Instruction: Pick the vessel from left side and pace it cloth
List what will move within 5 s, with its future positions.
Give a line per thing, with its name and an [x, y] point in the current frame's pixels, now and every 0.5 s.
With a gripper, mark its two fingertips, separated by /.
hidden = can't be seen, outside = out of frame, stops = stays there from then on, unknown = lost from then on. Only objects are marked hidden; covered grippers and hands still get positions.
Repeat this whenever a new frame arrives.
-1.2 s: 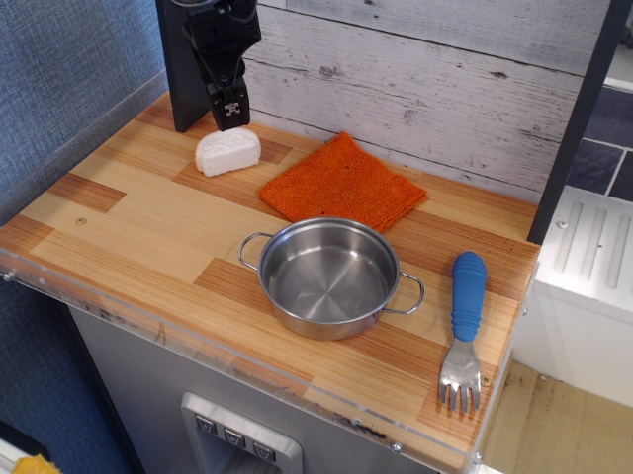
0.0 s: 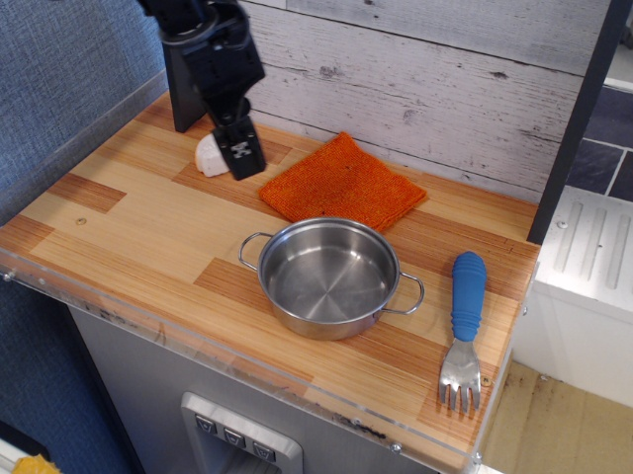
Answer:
steel pot with two handles: [329, 278] [329, 278] [329, 278] [330, 278] [332, 277] [332, 271] [340, 210] [341, 181] [335, 182] [329, 187] [329, 187]
black robot gripper: [249, 176]/[229, 144] [278, 211]/[260, 176] [308, 247]/[290, 208] [319, 257]/[303, 225] [317, 250]/[306, 230] [315, 239]/[306, 230] [316, 181]/[306, 172] [316, 155]/[304, 146] [311, 160]/[294, 149] [305, 169]/[278, 150] [304, 174]/[266, 145]

